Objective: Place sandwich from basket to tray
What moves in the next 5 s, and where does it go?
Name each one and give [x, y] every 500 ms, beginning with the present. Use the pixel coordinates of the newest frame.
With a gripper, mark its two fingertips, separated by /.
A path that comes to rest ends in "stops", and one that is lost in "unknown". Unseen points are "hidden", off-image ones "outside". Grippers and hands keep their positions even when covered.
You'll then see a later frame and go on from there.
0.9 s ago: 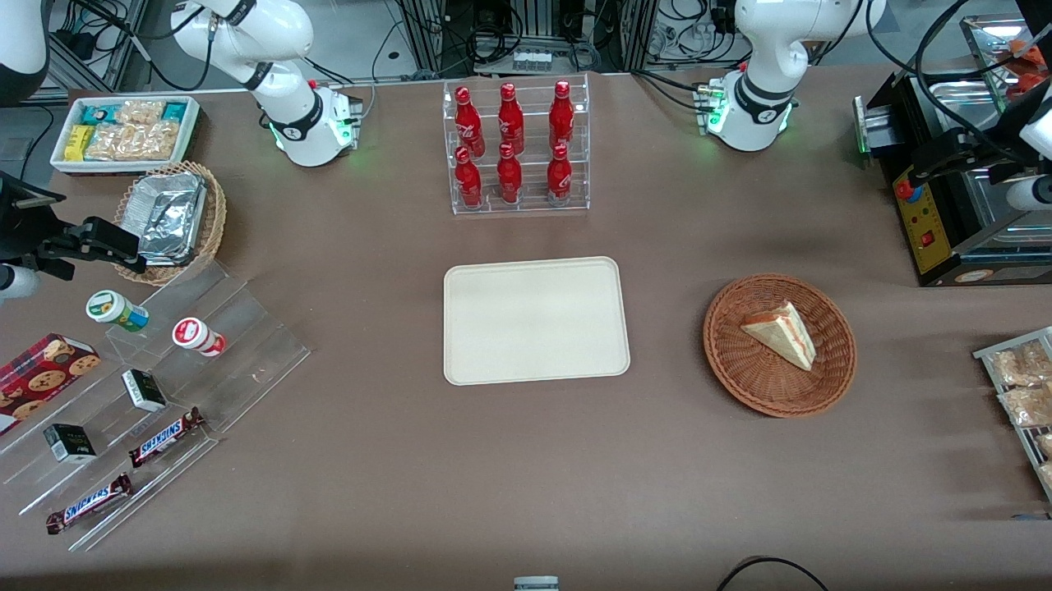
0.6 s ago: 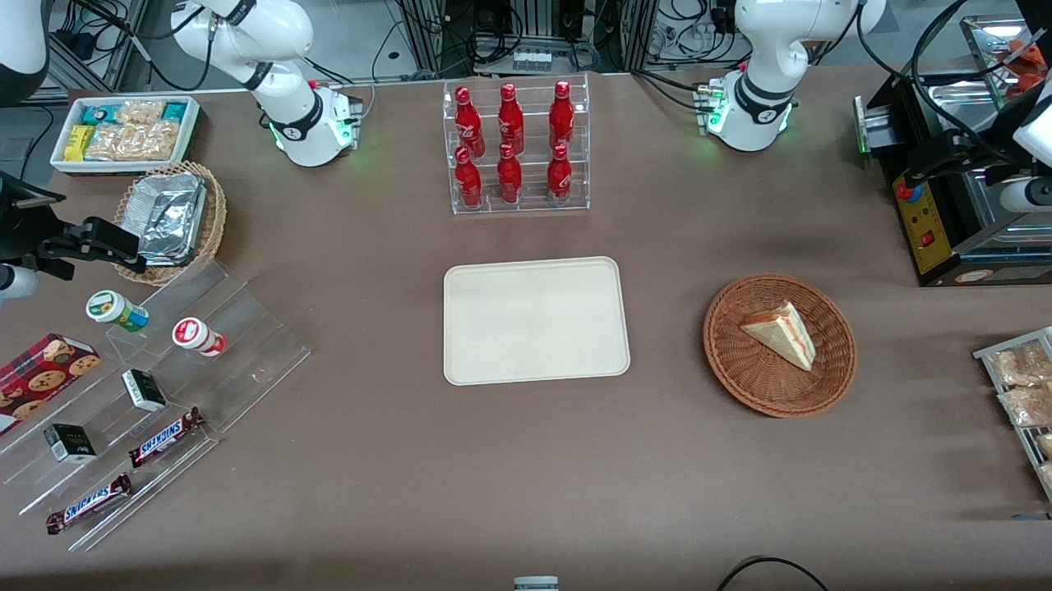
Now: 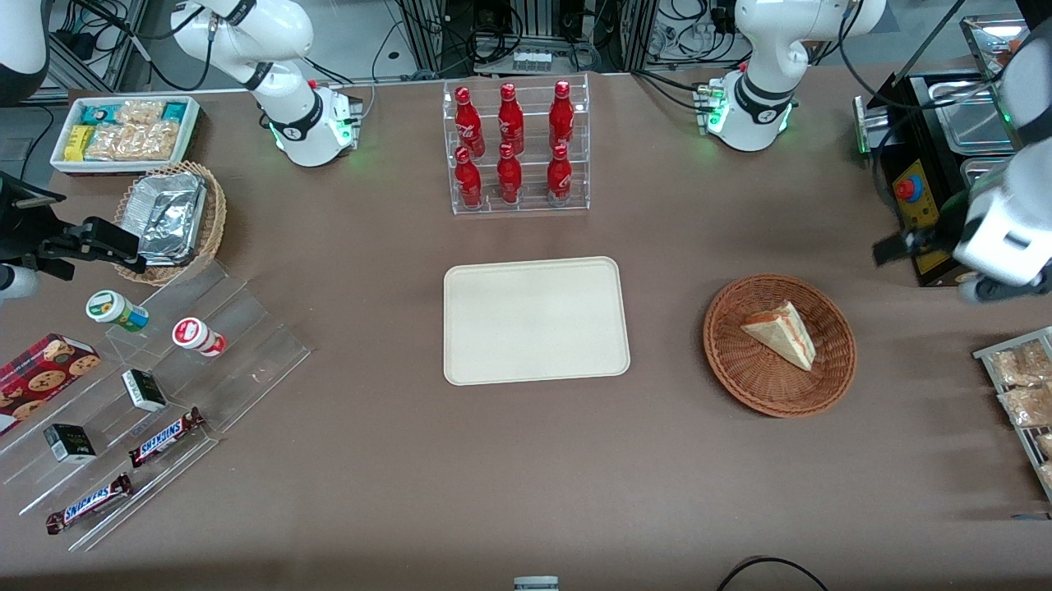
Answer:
triangular sandwich: [782, 333] [782, 333] [782, 333] [782, 333] [784, 336] [788, 314] [707, 301] [598, 314] [537, 323] stops
gripper: [880, 257]/[942, 243] [822, 324]/[861, 294] [785, 334]/[815, 304] [771, 331]/[799, 302] [776, 335]/[790, 319] [801, 308]/[808, 302] [706, 269]/[715, 265] [574, 286]/[583, 285] [530, 302]/[538, 302] [524, 305]/[531, 305] [518, 306]/[547, 305]

